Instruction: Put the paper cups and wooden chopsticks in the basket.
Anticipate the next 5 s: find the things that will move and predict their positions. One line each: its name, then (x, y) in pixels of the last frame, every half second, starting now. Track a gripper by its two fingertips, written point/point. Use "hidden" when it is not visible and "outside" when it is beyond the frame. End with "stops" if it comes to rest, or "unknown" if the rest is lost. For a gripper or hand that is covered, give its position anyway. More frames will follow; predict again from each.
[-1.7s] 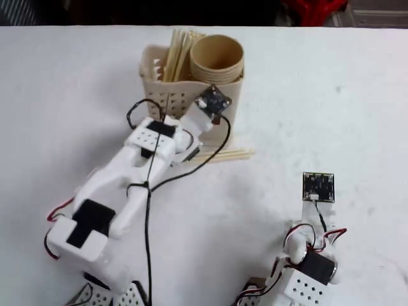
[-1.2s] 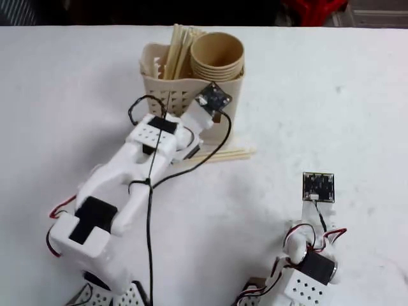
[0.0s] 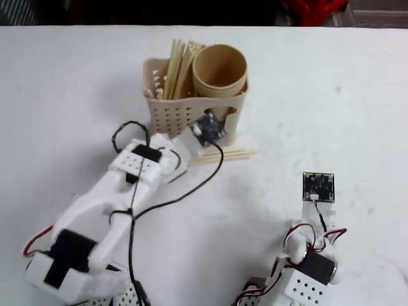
stack of paper cups: (220, 79) (220, 79) (220, 79) (220, 79) (220, 79) (220, 79) (220, 79) (220, 79) (220, 79) (218, 70) (217, 69)
wooden chopstick: (195, 161) (195, 161) (195, 161) (194, 169) (193, 179) stops
left gripper: (175, 150)/(184, 163) (176, 151)/(184, 163) (176, 151)/(183, 164) (176, 159)/(181, 172) (174, 163)/(180, 175) (176, 154)/(183, 166) (173, 158)/(179, 170) (165, 159)/(172, 170) (133, 150)/(145, 158) (124, 139)/(140, 143) (123, 136)/(140, 139)

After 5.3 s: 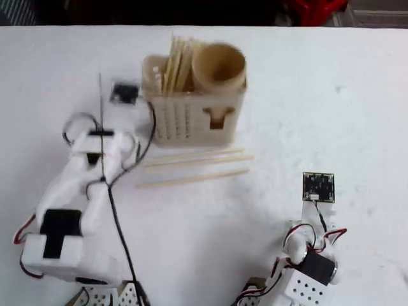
left gripper: (122, 142)/(138, 144) (113, 147)/(129, 149) (117, 143)/(132, 143) (123, 155)/(138, 154) (120, 152)/(136, 154) (164, 175)/(171, 188) (192, 175)/(193, 191) (199, 166)/(199, 183) (196, 171)/(197, 180) stops

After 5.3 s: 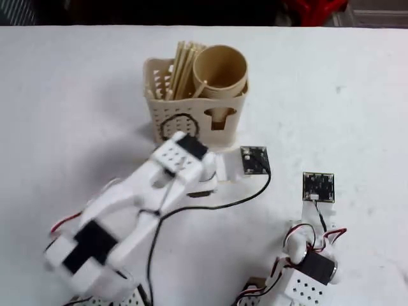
beige plastic basket: (196, 103) (196, 103) (196, 103) (196, 103) (196, 103) (196, 103) (196, 103) (196, 104) (199, 106) (201, 107) (203, 107)
wooden chopstick: hidden hidden hidden (186, 106) (186, 106) (186, 106) (186, 106) (186, 106) (189, 108) (193, 108) (194, 108)
wooden chopstick: (198, 162) (198, 162) (198, 162) (198, 162) (198, 162) (198, 162) (198, 162) (198, 164) (198, 169) stops
left gripper: (194, 173)/(195, 178) (185, 130)/(191, 134) (176, 87)/(187, 90) (167, 44)/(183, 47) (135, 98)/(151, 101) (110, 143)/(128, 146) (120, 151)/(138, 149) (134, 159)/(151, 159) (130, 168)/(147, 170) (123, 161)/(141, 163) (126, 159)/(144, 161)

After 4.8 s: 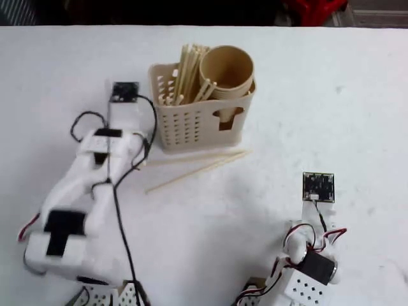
wooden chopstick: (198, 171) (198, 171) (198, 171) (198, 171) (198, 171) (198, 172) (199, 172) (200, 172) (196, 171) (194, 138) (191, 36)
wooden chopstick: (190, 158) (191, 164) (191, 166) stops
left gripper: (124, 154)/(142, 154) (131, 167)/(147, 170) (138, 175)/(152, 183) (153, 178)/(164, 191) (189, 167)/(193, 183) (188, 163)/(193, 178) (189, 168)/(193, 178) (190, 172)/(193, 178) (187, 172)/(190, 176) (188, 139)/(193, 142) (188, 39)/(194, 40)

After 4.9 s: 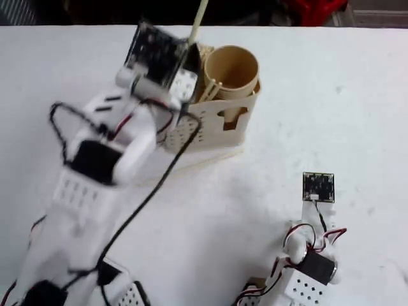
wooden chopstick: (193, 37) (185, 31) (182, 73) (181, 91) stops
wooden chopstick: (191, 168) (191, 168) (191, 168) (191, 168) (191, 168) (191, 168) (191, 168) (193, 171) (198, 183) (200, 187) (200, 187)
left gripper: (189, 41)/(195, 43) (183, 28)/(189, 29) (179, 39)/(194, 44) (179, 70)/(195, 79) (181, 115)/(193, 127) (184, 159)/(191, 175) (183, 158)/(189, 173) (187, 167)/(191, 178) (192, 180)/(193, 187) (193, 184)/(194, 189) (198, 181)/(200, 185)

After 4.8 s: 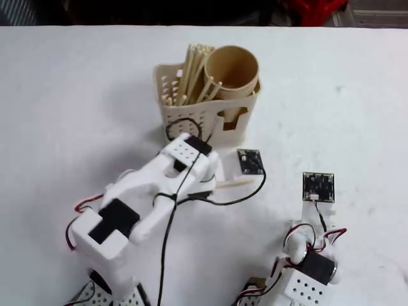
wooden chopstick: (200, 187) hidden (199, 48) (198, 36) hidden (176, 91) stops
left gripper: (194, 185)/(194, 190) (205, 173)/(207, 178) (190, 57)/(196, 61) (195, 31)/(202, 35) (197, 28)/(207, 34) (180, 56)/(194, 64) (156, 105)/(170, 113) (134, 161)/(147, 167) (117, 205)/(128, 210) stops

